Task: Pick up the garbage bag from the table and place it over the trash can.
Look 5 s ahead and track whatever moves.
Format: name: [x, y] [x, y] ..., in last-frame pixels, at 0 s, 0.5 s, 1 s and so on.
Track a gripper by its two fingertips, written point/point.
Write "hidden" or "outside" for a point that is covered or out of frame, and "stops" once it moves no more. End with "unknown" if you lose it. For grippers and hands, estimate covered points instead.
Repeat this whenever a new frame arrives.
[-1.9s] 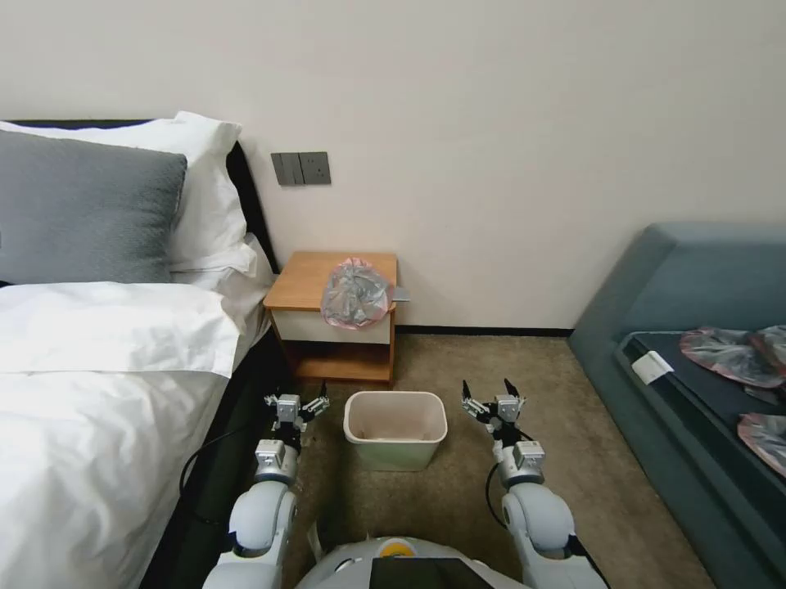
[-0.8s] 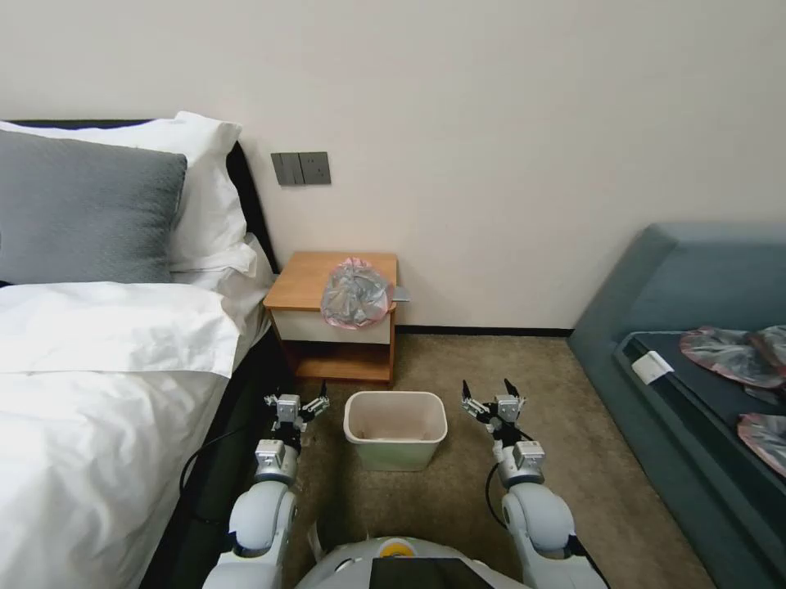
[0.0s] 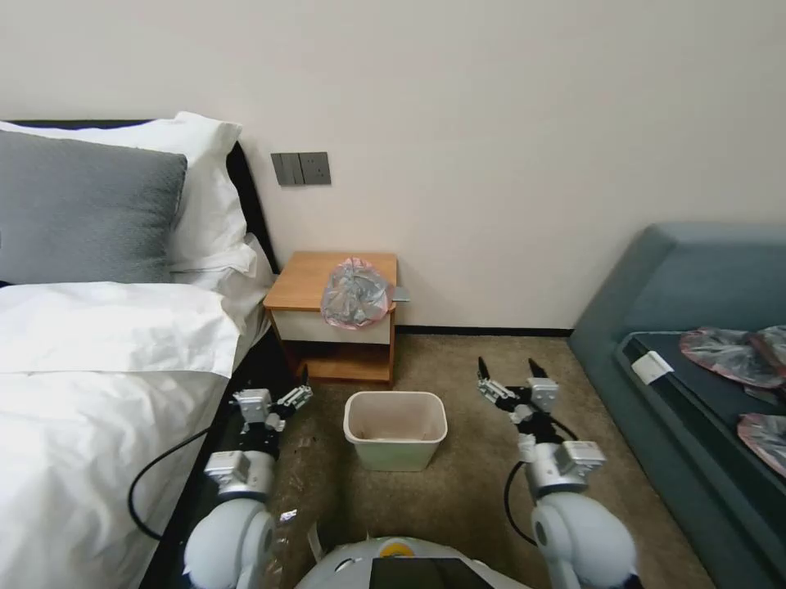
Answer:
translucent garbage bag with red rim: [356, 293] [356, 293] [356, 293] [356, 293] [356, 293] [356, 293] [356, 293] [356, 293] [356, 293] [355, 309] [359, 345]
robot's left gripper: [257, 368]/[305, 364] [240, 367]/[293, 362] [244, 366]/[297, 363] [238, 370]/[291, 364] stops
robot's right gripper: [530, 359]/[481, 357] [537, 363]/[487, 359] [527, 349]/[487, 337] [503, 339]/[473, 326] [467, 317]/[454, 293] [434, 311]/[428, 283] [410, 304]/[407, 277] [403, 301]/[400, 283] [403, 293]/[403, 289] [404, 299]/[404, 299] [404, 332]/[404, 332]

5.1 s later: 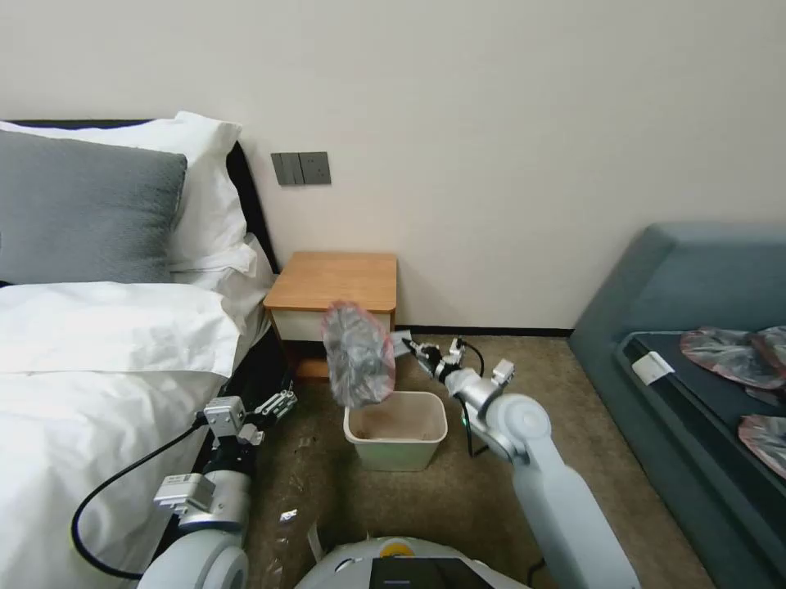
translucent garbage bag with red rim: [360, 353] [366, 394] [366, 407] [365, 412] [366, 414] [368, 415] [370, 415] stops
robot's left gripper: [237, 374]/[289, 367] [239, 373]/[292, 366] [239, 369]/[292, 363] [241, 367]/[293, 361] [243, 367]/[295, 362] [265, 371]/[316, 370] [299, 381]/[344, 385] [316, 400]/[354, 401] [335, 405]/[358, 405] stops
robot's right gripper: [404, 340]/[404, 340] [403, 371]/[403, 371] [411, 389]/[411, 389] [417, 403]/[407, 391] [427, 409]/[407, 387] [433, 403]/[413, 381] [450, 381]/[428, 361] [479, 356]/[450, 343] [484, 358]/[453, 345] [482, 361]/[451, 349] [477, 363]/[447, 351]

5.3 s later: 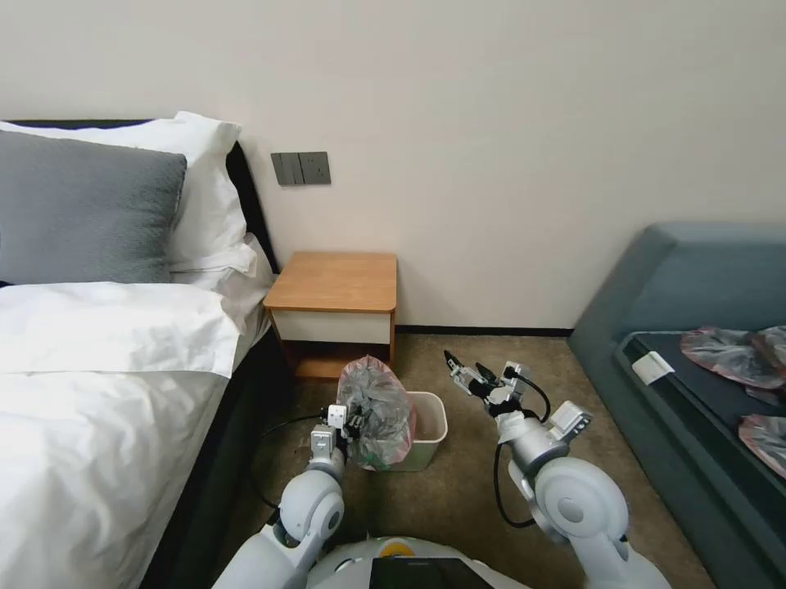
translucent garbage bag with red rim: [376, 414] [376, 413] [377, 412] [379, 415] [371, 394] [366, 383] [365, 378] [365, 378] [365, 378] [379, 367] [384, 362]
pale green trash can: [395, 429] [395, 429] [394, 429] [398, 431] [388, 402] [383, 392] [382, 389] [382, 388] [382, 388] [389, 391] [382, 377]
robot's left gripper: [342, 406]/[360, 407] [346, 406]/[361, 406] [346, 409]/[361, 410] [353, 407]/[357, 407] [343, 384]/[345, 384] [333, 367]/[335, 367] [335, 363]/[338, 363] [336, 362]/[338, 362] [336, 362]/[338, 362] [341, 368]/[343, 368] [332, 361]/[334, 361]
robot's right gripper: [476, 364]/[446, 352] [474, 368]/[444, 355] [473, 369]/[444, 356] [472, 368]/[442, 356] [450, 359]/[418, 354] [420, 372]/[387, 374] [414, 372]/[384, 369] [404, 365]/[386, 362] [396, 363]/[394, 363] [419, 340]/[419, 340] [434, 338]/[433, 338]

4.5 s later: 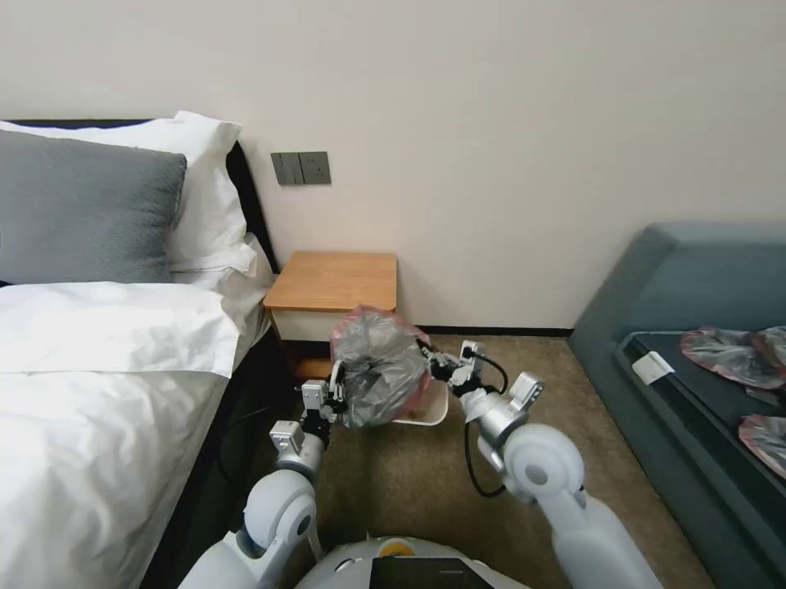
pale green trash can: [389, 391] [382, 377] [374, 368] [369, 362] [367, 361] [367, 361] [368, 361] [370, 365] [371, 370] stops
robot's left gripper: [341, 368]/[343, 368] [332, 361]/[334, 361] [323, 351]/[325, 351] [320, 349]/[321, 348] [320, 348]/[321, 347] [320, 347]/[322, 346] [320, 349]/[321, 348] [306, 351]/[308, 351] [315, 350]/[317, 350] [326, 350]/[328, 350] [327, 345]/[329, 345]
robot's right gripper: [419, 340]/[419, 340] [434, 338]/[433, 338] [434, 339]/[434, 339] [433, 344]/[431, 342] [442, 357]/[423, 348] [448, 362]/[421, 352] [452, 360]/[425, 352] [451, 354]/[423, 346] [427, 322]/[392, 339] [388, 342]/[370, 362] [356, 370]/[356, 370]

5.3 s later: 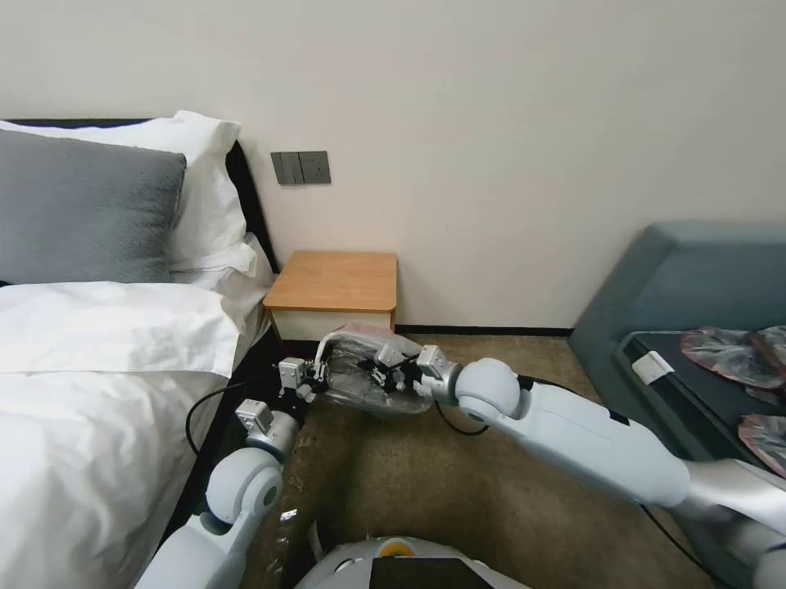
translucent garbage bag with red rim: [377, 369] [382, 369] [384, 369] [384, 369] [383, 373] [382, 378] [379, 381] [373, 386] [364, 393] [368, 407] [373, 430]
pale green trash can: [375, 373] [379, 373] [381, 373] [382, 373] [381, 377] [379, 382] [376, 385] [370, 389] [362, 397] [366, 412] [371, 434]
robot's left gripper: [329, 345]/[331, 345] [334, 343]/[336, 343] [337, 342]/[339, 342] [338, 341]/[340, 341] [336, 345]/[338, 345] [334, 351]/[335, 351] [332, 355]/[334, 355] [326, 360]/[328, 360] [315, 374]/[317, 374] [313, 388]/[315, 388] [325, 414]/[327, 414]
robot's right gripper: [358, 366]/[358, 366] [358, 367]/[358, 367] [362, 366]/[362, 367] [366, 368]/[366, 368] [365, 364]/[365, 364] [366, 367]/[366, 367] [365, 370]/[365, 370] [390, 357]/[390, 357] [435, 336]/[420, 345] [487, 338]/[445, 351] [502, 349]/[453, 358]

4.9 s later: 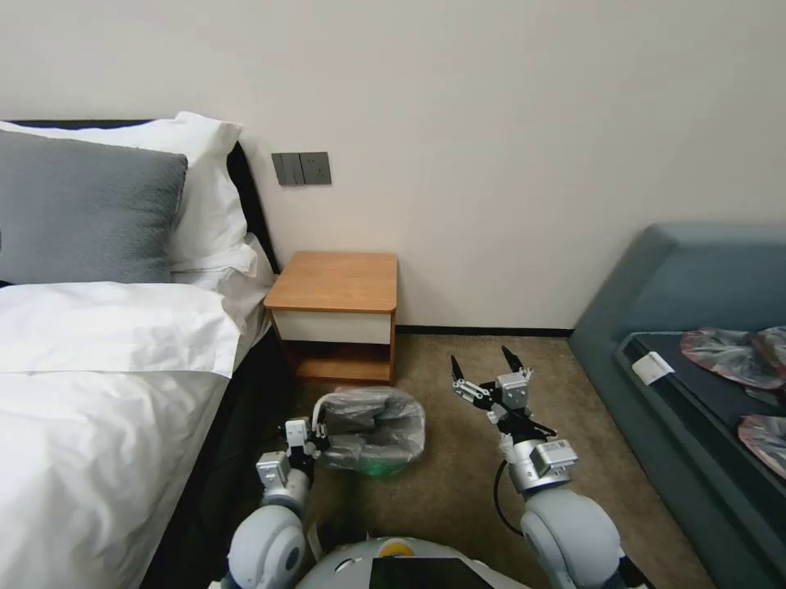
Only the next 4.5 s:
robot's left gripper: [322, 411]/[324, 411] [333, 418]/[335, 418] [339, 423]/[341, 423] [328, 417]/[350, 415] [317, 414]/[354, 410] [294, 385]/[335, 382] [276, 367]/[322, 369] [243, 375]/[293, 375] [258, 398]/[308, 397] [258, 397]/[308, 397]
robot's right gripper: [502, 348]/[452, 358] [502, 350]/[452, 359] [503, 352]/[453, 360] [501, 354]/[452, 362] [501, 357]/[452, 364] [505, 363]/[457, 366] [510, 374]/[462, 375] [522, 384]/[471, 385] [532, 379]/[477, 380] [532, 379]/[477, 380]

